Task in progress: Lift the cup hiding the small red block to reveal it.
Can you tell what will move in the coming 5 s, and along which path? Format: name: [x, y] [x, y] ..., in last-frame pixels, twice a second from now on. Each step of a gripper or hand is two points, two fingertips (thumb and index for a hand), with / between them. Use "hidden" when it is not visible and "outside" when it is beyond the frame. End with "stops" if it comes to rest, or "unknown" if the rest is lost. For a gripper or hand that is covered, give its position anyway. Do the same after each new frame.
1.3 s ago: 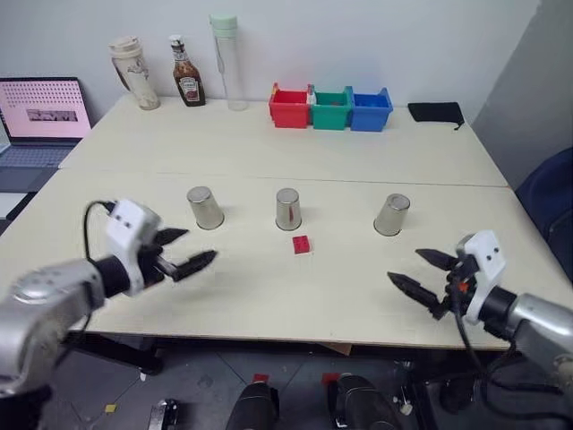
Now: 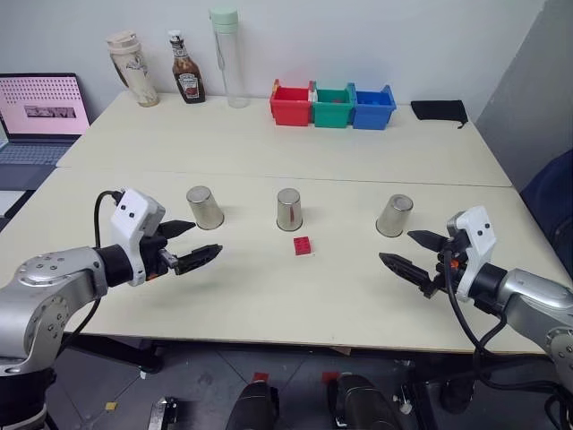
steel cup: [289, 210] [293, 213] [297, 216] [299, 214] [353, 213] [400, 218] [402, 222] [403, 224] [401, 223] [402, 222] [419, 226]
steel cup: [393, 215] [393, 215] [393, 215] [393, 215] [333, 216] [288, 216] [288, 216] [288, 216] [288, 216] [288, 216] hidden
left gripper: [196, 224]/[223, 246] [195, 223]/[222, 245] [195, 223]/[222, 244] [195, 223]/[222, 245] [199, 223]/[224, 246] [207, 223]/[230, 248] [227, 224]/[247, 253] [267, 225]/[282, 259] [306, 219]/[320, 257] [330, 217]/[343, 256] [333, 217]/[345, 257]
right gripper: [407, 233]/[379, 254] [406, 232]/[378, 253] [405, 231]/[377, 252] [406, 232]/[377, 253] [406, 233]/[377, 254] [406, 231]/[377, 251] [411, 238]/[383, 258] [422, 241]/[391, 258] [416, 224]/[383, 235] [413, 214]/[379, 223] [428, 219]/[396, 229]
hand on the left: outside outside outside [311, 225]/[285, 225] [364, 220]/[339, 220] [413, 215]/[388, 213] [438, 189]/[418, 183] [498, 166]/[491, 160] outside outside outside
hand on the right: outside outside outside [411, 205]/[388, 236] [346, 211]/[322, 232] [298, 218]/[270, 228] outside outside outside outside outside

